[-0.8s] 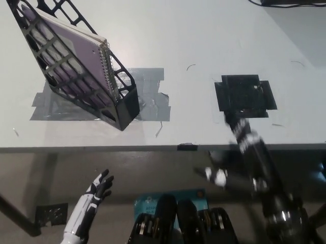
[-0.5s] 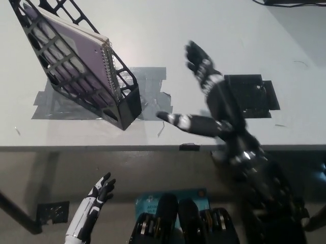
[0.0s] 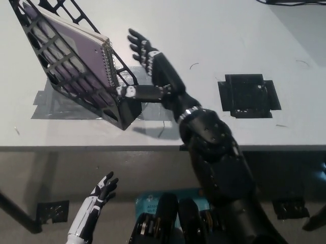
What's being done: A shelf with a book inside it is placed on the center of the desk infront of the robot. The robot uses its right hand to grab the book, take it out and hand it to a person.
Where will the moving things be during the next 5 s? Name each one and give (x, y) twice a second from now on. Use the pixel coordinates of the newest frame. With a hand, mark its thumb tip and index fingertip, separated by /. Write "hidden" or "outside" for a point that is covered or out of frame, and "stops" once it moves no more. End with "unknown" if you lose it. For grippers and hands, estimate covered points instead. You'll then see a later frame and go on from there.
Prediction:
purple spiral notebook: (75, 61) (75, 61) (75, 61) (75, 61) (74, 61) (71, 61) (71, 60) (70, 60) (71, 61) (75, 60) (85, 48)
left robot hand: (112, 173)/(118, 179) (114, 170)/(120, 176) (115, 169)/(121, 176) (116, 168)/(121, 175) (116, 165)/(121, 173) (116, 163)/(122, 170) (117, 162)/(122, 168) (118, 160)/(123, 167) (119, 158)/(124, 165) stops
right robot hand: (108, 91)/(129, 30) (89, 85)/(112, 27) (84, 65)/(110, 5) (79, 69)/(104, 0) (68, 79)/(93, 12) (58, 86)/(84, 24) (63, 93)/(88, 39) (66, 98)/(89, 48) (70, 91)/(91, 52) (76, 81)/(98, 54) (87, 54)/(111, 41)

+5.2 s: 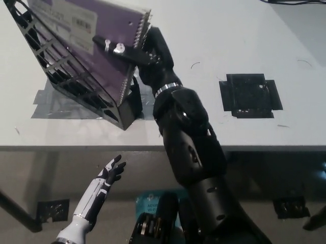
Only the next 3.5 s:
purple spiral notebook: (89, 42) (112, 10) (174, 2) (219, 21) (222, 43) (221, 33) hidden hidden
right robot hand: (94, 39)/(117, 32) (130, 6)/(149, 5) (208, 0)/(216, 0) (258, 18)/(254, 17) (250, 48)/(245, 46) (247, 58)/(245, 51) (254, 56)/(267, 35) (246, 129)/(278, 70)
human hand: outside outside outside outside (224, 4)/(226, 14) (227, 1)/(231, 4) outside outside

